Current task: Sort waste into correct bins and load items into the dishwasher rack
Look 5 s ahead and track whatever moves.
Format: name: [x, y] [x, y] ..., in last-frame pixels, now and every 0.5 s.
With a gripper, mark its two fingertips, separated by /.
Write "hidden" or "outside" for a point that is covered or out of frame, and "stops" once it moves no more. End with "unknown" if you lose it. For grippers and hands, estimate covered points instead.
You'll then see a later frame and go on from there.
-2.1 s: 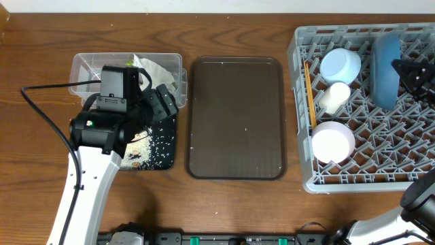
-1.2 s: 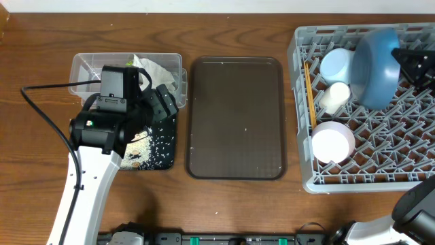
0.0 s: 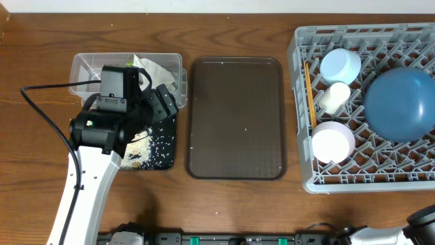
robot's right gripper: outside outside [363, 75]/[376, 90] [286, 75]/[318, 71] [279, 81]/[312, 73] [279, 81]/[313, 73] [280, 81]/[313, 73] [280, 81]/[313, 73] [284, 73]/[319, 65] [345, 63]/[401, 58] [354, 139]/[409, 130]

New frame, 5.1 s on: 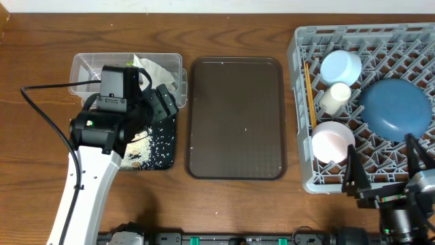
robot's left gripper: [145, 112]/[173, 97] [145, 112]/[173, 97] [145, 112]/[173, 98] [145, 112]/[173, 97] [145, 112]/[173, 97] [145, 112]/[173, 97] [145, 112]/[173, 98] [131, 137]/[161, 127] [130, 163]/[157, 158] [127, 134]/[153, 136] [133, 142]/[160, 141]
robot's right gripper: [350, 143]/[404, 134] [343, 131]/[385, 128] [336, 130]/[370, 135] [322, 138]/[359, 139] stops

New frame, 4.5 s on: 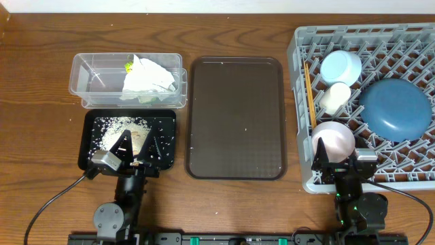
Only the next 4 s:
robot's left gripper: [127, 134]/[152, 136] [132, 142]/[160, 141] [127, 140]/[161, 143] [130, 139]/[163, 144] [126, 140]/[160, 143] stops

